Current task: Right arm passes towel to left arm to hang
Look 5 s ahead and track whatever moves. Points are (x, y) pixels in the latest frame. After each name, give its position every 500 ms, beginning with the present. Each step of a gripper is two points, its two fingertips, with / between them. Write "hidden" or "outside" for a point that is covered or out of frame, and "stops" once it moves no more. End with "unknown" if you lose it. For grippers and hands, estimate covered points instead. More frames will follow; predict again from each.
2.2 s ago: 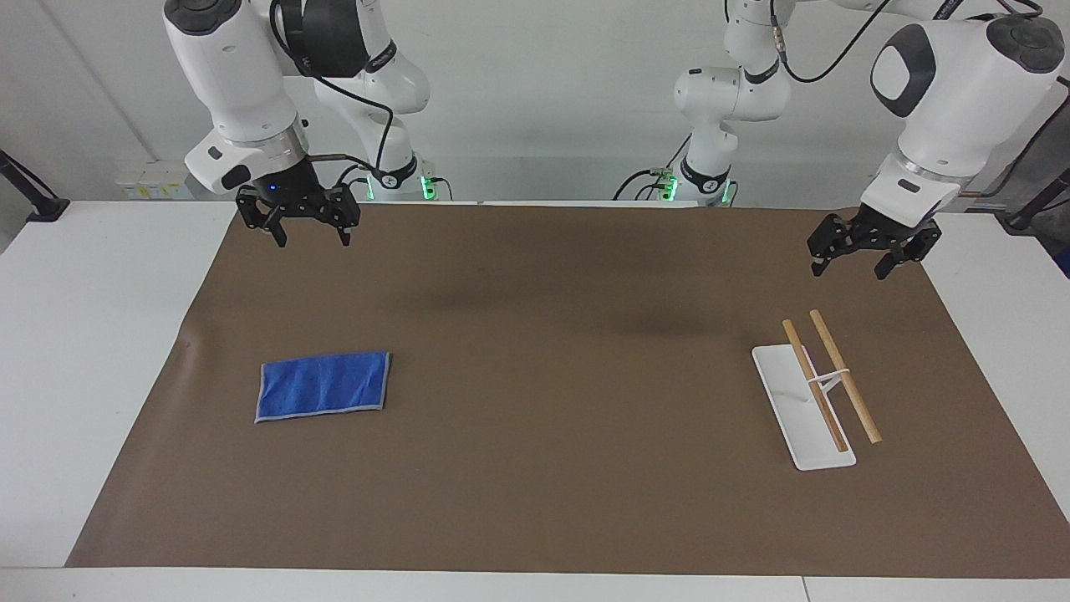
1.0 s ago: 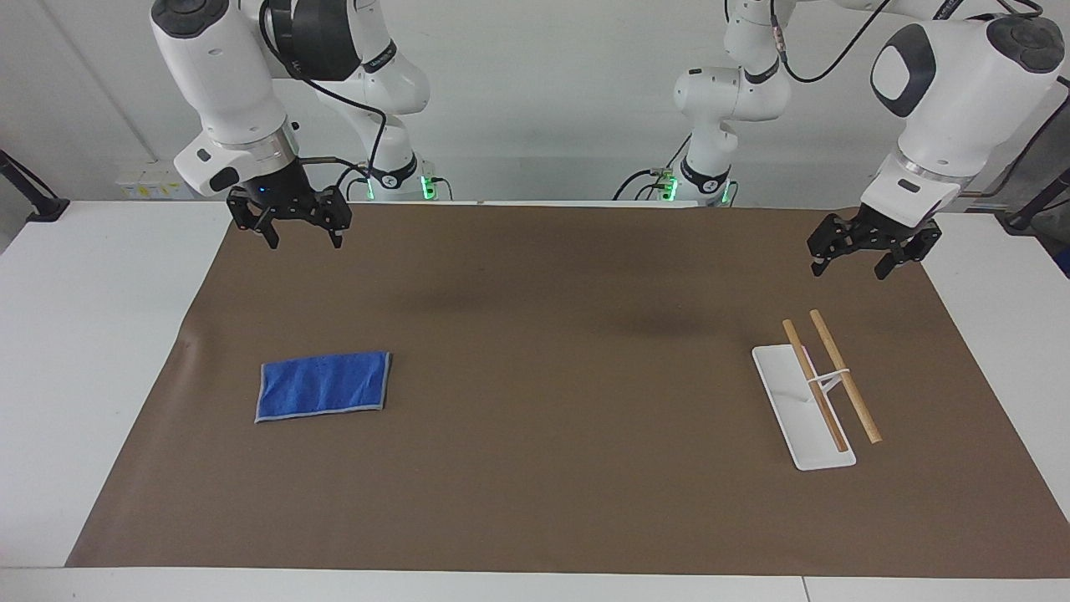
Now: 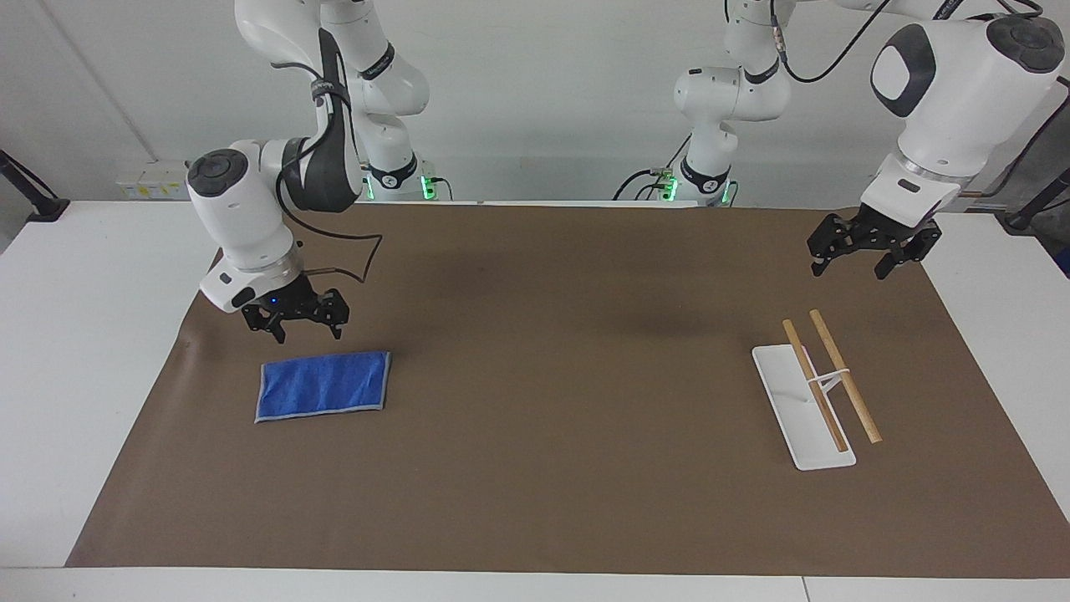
blue towel: (324, 385) (324, 385) (325, 385) (326, 385) (334, 385) (377, 373) (462, 346) (505, 326) (557, 305) (577, 303) (577, 303)
robot's left gripper: (820, 271)/(879, 273) (820, 271)/(879, 273) (820, 271)/(879, 273) (820, 271)/(879, 273) (820, 271)/(879, 273) (820, 271)/(879, 273) (821, 268)/(881, 270) (790, 269)/(835, 273) (715, 282)/(743, 278) (653, 292)/(669, 282) (621, 300)/(628, 286)
robot's right gripper: (284, 340)/(336, 336) (298, 373)/(346, 369) (307, 384)/(353, 379) (320, 386)/(345, 383) (339, 381)/(341, 381) (390, 354)/(392, 354) (469, 329)/(471, 329) (538, 296)/(540, 295) (572, 293)/(574, 293) stops

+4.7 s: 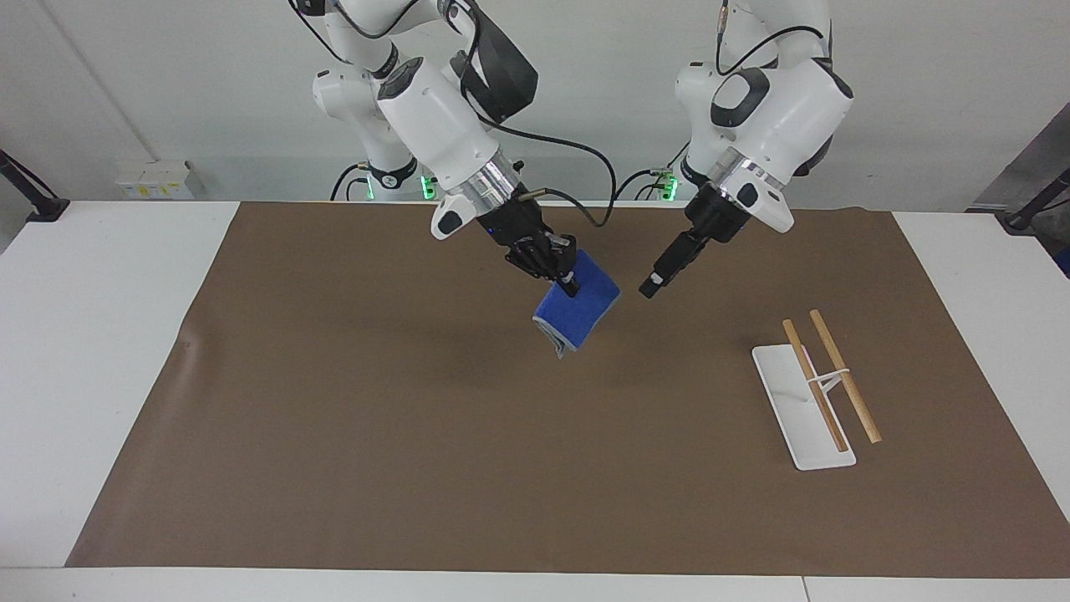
blue towel: (577, 303) (577, 303) (577, 303) (577, 303) (577, 303) (626, 326) (649, 340) (744, 366) (780, 372) (839, 378) (840, 381)
robot's left gripper: (641, 296)/(652, 284) (605, 302)/(612, 288) (604, 307)/(608, 294) (602, 308)/(603, 305) (604, 308)/(604, 307) (627, 320)/(628, 320) (696, 343)/(696, 343) (776, 365)/(777, 364) (859, 370)/(859, 370) (916, 374)/(916, 374) (904, 376)/(904, 375)
robot's right gripper: (571, 293)/(573, 293) (571, 293)/(573, 293) (571, 293)/(573, 293) (571, 293)/(573, 293) (570, 293)/(575, 292) (541, 290)/(574, 291) (487, 297)/(536, 300) (413, 279)/(469, 281) (380, 274)/(436, 276) (354, 277)/(410, 282) (301, 263)/(355, 271)

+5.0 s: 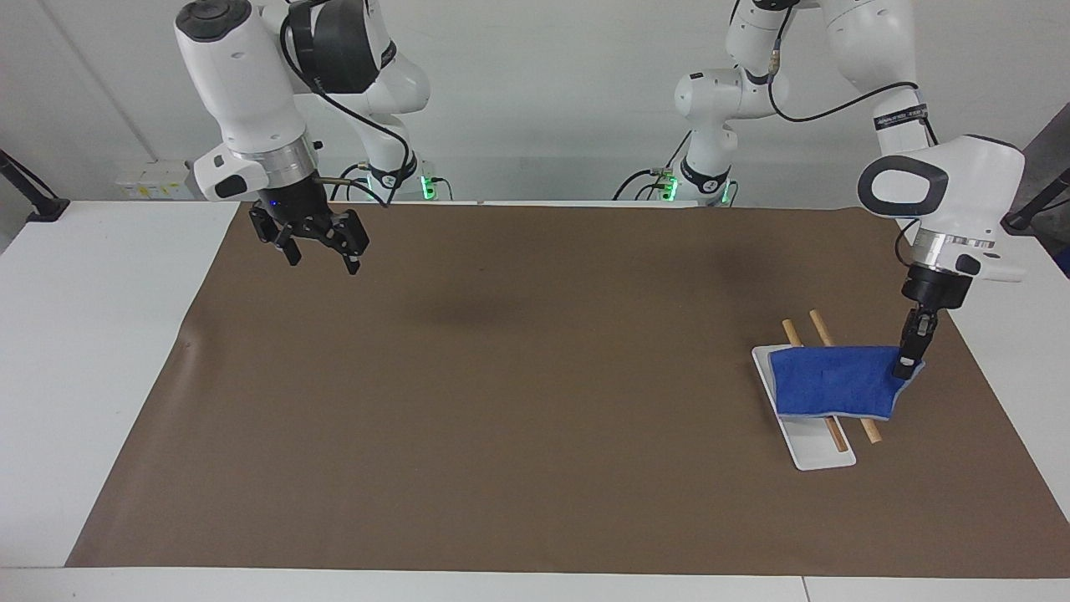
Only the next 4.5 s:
blue towel: (841, 381) (831, 381) (824, 378) stops
robot's left gripper: (906, 376)/(906, 375) (889, 371)/(889, 370) (877, 366)/(877, 365) (873, 368)/(877, 354) (881, 349)/(897, 335) (892, 299)/(925, 286) (852, 268)/(898, 260) (856, 258)/(909, 254) (856, 257)/(914, 255) (856, 258)/(918, 257)
robot's right gripper: (305, 265)/(360, 273) (279, 238)/(332, 247) (271, 238)/(325, 247) (270, 239)/(326, 246) (275, 240)/(331, 247) (271, 240)/(327, 247) (269, 224)/(326, 231) (270, 233)/(329, 236) stops

